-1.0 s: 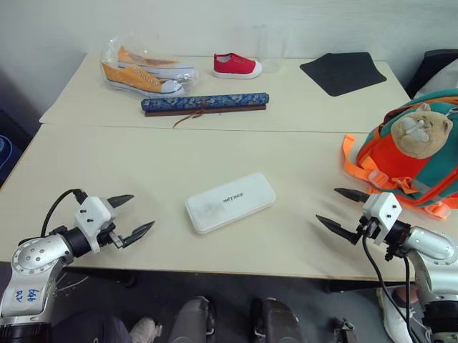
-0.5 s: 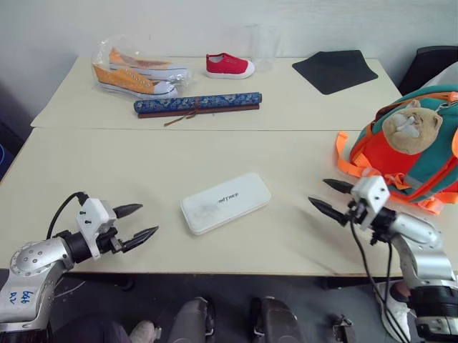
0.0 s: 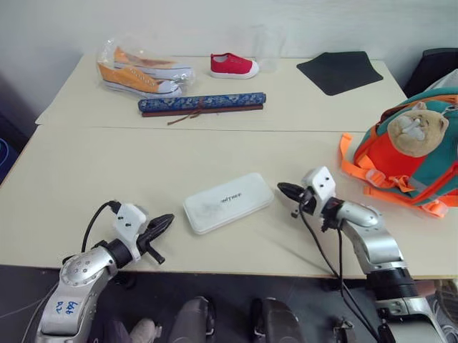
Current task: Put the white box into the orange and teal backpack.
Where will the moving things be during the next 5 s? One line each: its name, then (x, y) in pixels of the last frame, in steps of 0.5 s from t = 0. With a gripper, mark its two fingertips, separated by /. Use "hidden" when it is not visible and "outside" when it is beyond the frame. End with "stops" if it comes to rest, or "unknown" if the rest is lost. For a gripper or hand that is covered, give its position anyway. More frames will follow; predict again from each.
white box: (229, 203) (227, 208) (232, 212) (237, 214) (244, 215) (252, 217) (255, 218) (250, 218) (248, 204) (247, 186) (233, 187)
orange and teal backpack: (419, 152) (420, 152) (421, 153) (422, 154) (423, 155) (425, 157) (425, 157) (421, 154) (425, 157) (421, 152) (403, 149)
tan plush keychain: (417, 131) (419, 132) (421, 133) (422, 134) (424, 135) (426, 136) (427, 136) (421, 134) (427, 136) (420, 133) (378, 130)
left gripper: (172, 215)/(174, 217) (183, 213)/(184, 217) (178, 215)/(180, 218) (182, 214)/(184, 216) (186, 217)/(186, 219) (190, 220)/(187, 223) (213, 207)/(206, 212) (239, 211)/(235, 214) (235, 202)/(232, 206) (227, 195)/(223, 198) (217, 194)/(213, 198)
right gripper: (278, 184)/(278, 186) (273, 197)/(272, 200) (276, 202)/(275, 204) (282, 204)/(281, 206) (292, 207)/(291, 209) (302, 210)/(301, 212) (301, 212)/(301, 214) (293, 209)/(293, 212) (317, 215)/(312, 222) (415, 200)/(394, 209) (369, 168)/(367, 173)

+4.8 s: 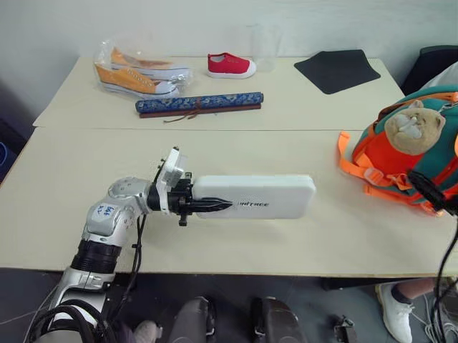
white box: (253, 197) (203, 172) (195, 147) (235, 128) hidden hidden hidden hidden hidden hidden hidden
orange and teal backpack: (417, 149) (381, 149) (352, 157) (336, 164) (335, 162) (330, 162) (326, 162) stops
tan plush keychain: (414, 130) (324, 129) (299, 147) (293, 164) (294, 164) (290, 166) (280, 164) (278, 158) (242, 132) (235, 176) (233, 181)
left gripper: (233, 204)/(229, 207) (193, 180)/(190, 185) (183, 159)/(181, 164) (217, 144)/(213, 149) (265, 137)/(264, 147) (284, 131)/(284, 154) (260, 134)/(266, 180) (269, 142)/(276, 175) (236, 130)/(240, 139) (230, 170)/(235, 182) (181, 196)/(190, 224)
right gripper: (409, 171)/(407, 176) (309, 164)/(306, 168) (304, 183)/(301, 187) (315, 202)/(312, 207) (308, 199)/(306, 204) (302, 198)/(300, 202) (297, 196)/(295, 200) (296, 193)/(293, 197) (318, 178)/(314, 182) (324, 177)/(321, 181) (373, 199)/(358, 223)

